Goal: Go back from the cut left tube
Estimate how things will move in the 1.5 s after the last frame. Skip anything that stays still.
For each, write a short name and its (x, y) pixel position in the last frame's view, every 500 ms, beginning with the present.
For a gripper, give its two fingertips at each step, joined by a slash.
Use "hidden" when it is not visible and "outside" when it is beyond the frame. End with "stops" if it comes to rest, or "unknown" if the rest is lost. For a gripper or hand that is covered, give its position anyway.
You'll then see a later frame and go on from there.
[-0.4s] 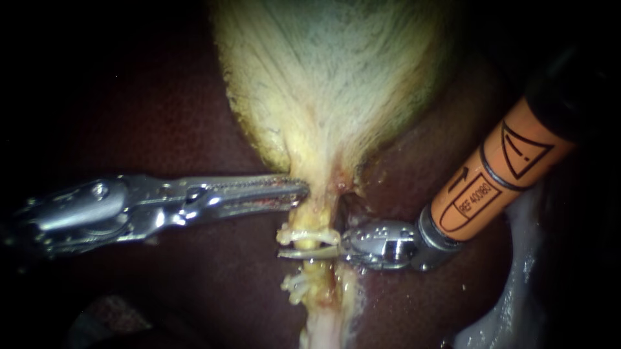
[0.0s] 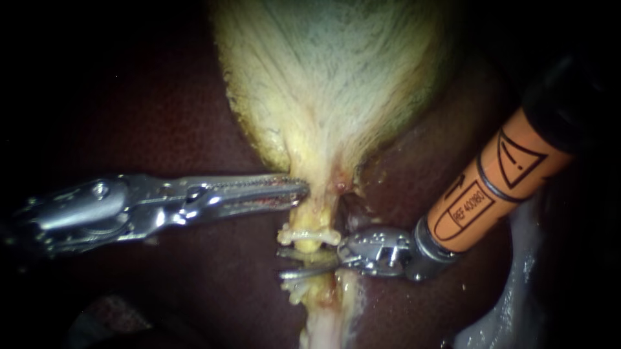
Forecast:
right gripper: (277, 253)/(279, 276) (278, 249)/(282, 290) (355, 225)/(367, 272) (399, 197)/(414, 250)

